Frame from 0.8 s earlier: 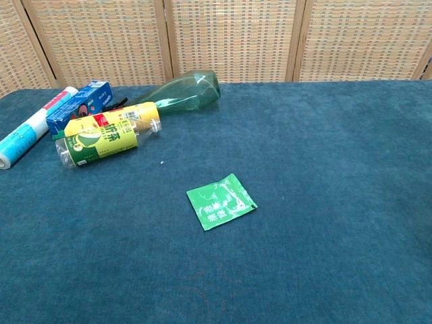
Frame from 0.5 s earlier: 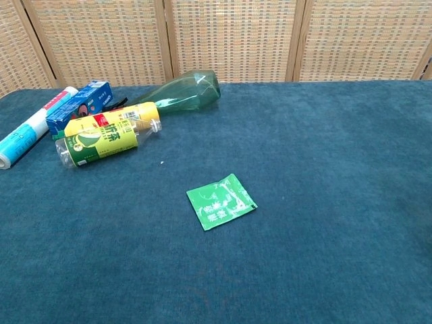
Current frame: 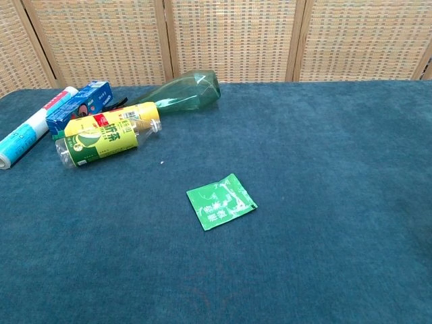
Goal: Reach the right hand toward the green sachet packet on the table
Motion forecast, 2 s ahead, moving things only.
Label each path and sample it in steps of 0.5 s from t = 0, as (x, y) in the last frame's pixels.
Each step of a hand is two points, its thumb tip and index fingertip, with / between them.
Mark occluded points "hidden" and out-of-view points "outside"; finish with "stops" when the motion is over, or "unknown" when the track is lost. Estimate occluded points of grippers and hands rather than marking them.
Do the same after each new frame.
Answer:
five-fingered robot hand: outside outside (369, 221)/(315, 136) (288, 230)/(247, 189) (276, 227)/(239, 198)

